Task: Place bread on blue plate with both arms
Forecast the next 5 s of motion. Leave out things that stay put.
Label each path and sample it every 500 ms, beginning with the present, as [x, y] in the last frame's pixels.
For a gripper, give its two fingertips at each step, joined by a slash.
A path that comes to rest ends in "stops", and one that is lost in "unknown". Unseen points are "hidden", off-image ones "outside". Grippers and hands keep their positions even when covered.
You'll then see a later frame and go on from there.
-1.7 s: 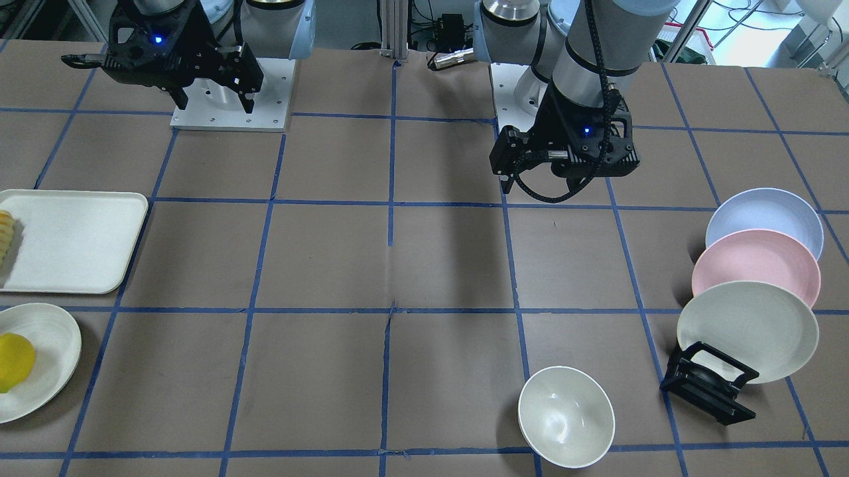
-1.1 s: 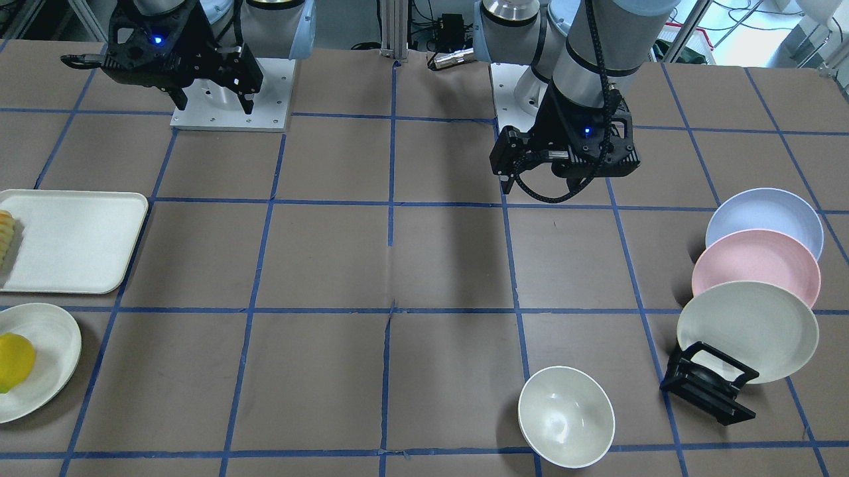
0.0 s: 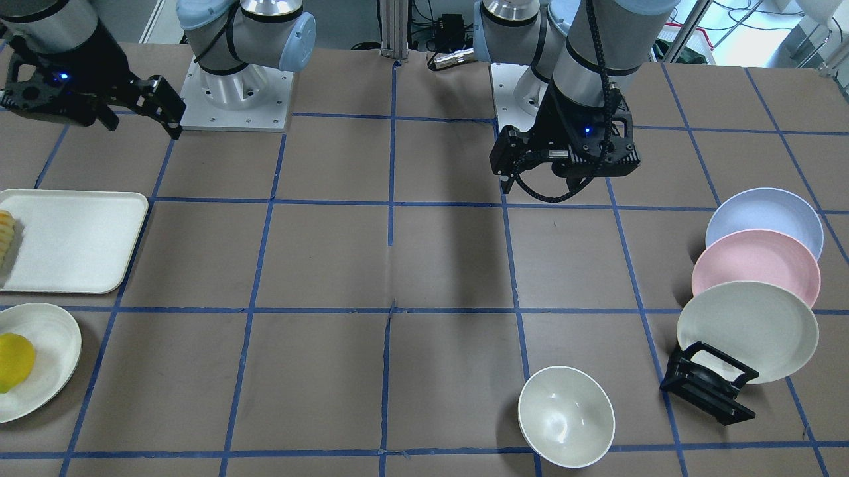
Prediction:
striped bread roll: [1, 237] [1, 237] [1, 237] [1, 237] [1, 237] [1, 237] [1, 234] [1, 227] [0, 220] [4, 220] [31, 225]
robot's left gripper: [567, 188]/[508, 190] [570, 190]/[510, 191] [635, 193]/[571, 190] [757, 173]/[695, 188] [831, 160]/[788, 188] [844, 183]/[820, 214] [819, 194]/[801, 223] [814, 193]/[798, 220] [805, 202]/[795, 218] [800, 205]/[795, 213] [798, 204]/[797, 206]
robot's right gripper: [174, 136]/[116, 128] [69, 159]/[7, 155] outside outside outside [0, 248]/outside [5, 249]/outside outside outside outside [31, 229]/[23, 230]

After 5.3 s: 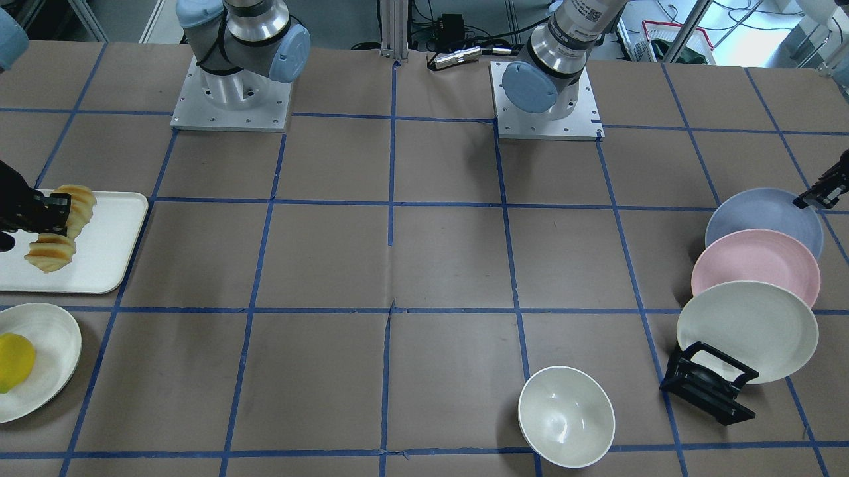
striped bread roll: [61, 228] [76, 225] [91, 222] [107, 220] [123, 218] [136, 215] [140, 213] [156, 213] [176, 213] [208, 211] [235, 212]
blue plate: [764, 229] [774, 222] [783, 215] [795, 201] [807, 184] [794, 184] [705, 228] [591, 262] [484, 291] [417, 297] [399, 300]
robot's left gripper: [799, 204]/[799, 204] [800, 201]/[800, 201] [813, 186]/[813, 186] [846, 158]/[846, 158] outside outside [755, 202]/[755, 202] [637, 242]/[637, 242] [532, 281]/[532, 281] [471, 287]/[471, 287] [447, 292]/[447, 292]
robot's right gripper: [63, 233]/[56, 234] [85, 233]/[79, 233] [92, 229]/[85, 229] [117, 224]/[110, 225] [131, 222]/[124, 223] [139, 221]/[133, 221] [141, 219]/[134, 219] [152, 219]/[145, 219] [180, 218]/[173, 218] [209, 215]/[202, 215] [223, 214]/[217, 214]

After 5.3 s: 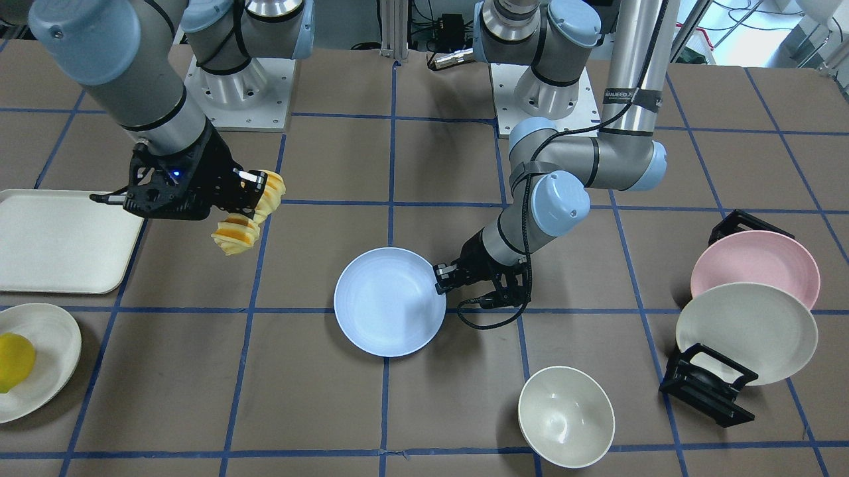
striped bread roll: [251, 213] [299, 247] [345, 274] [379, 288] [391, 297] [396, 299] [393, 297] stops
robot's left gripper: [440, 290]/[440, 290] [460, 299]/[439, 302] [515, 293]/[468, 302] [545, 215]/[491, 224] [579, 182]/[521, 190] [601, 164]/[540, 171] [599, 172]/[537, 178] [602, 186]/[539, 190] stops
robot's right gripper: [249, 217]/[243, 217] [293, 242]/[287, 242] [347, 271]/[341, 271] [377, 286]/[371, 287] [391, 306]/[386, 306] [399, 295]/[392, 296] [411, 288]/[386, 289] [413, 293]/[364, 295] [335, 294]/[279, 290] [264, 203]/[203, 195] [241, 157]/[179, 148]

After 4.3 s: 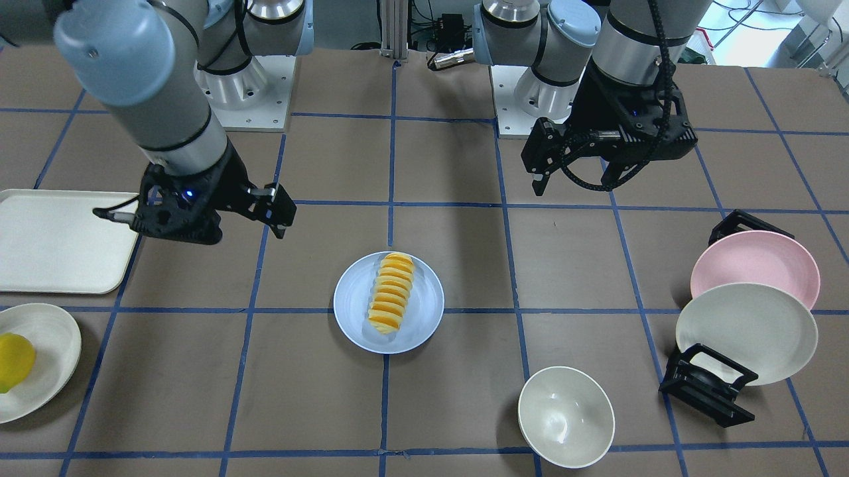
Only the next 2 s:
robot's right gripper: [282, 235]/[223, 228] [243, 163]/[181, 154] [244, 153]/[183, 145] [242, 153]/[180, 144] [241, 146]/[179, 137]

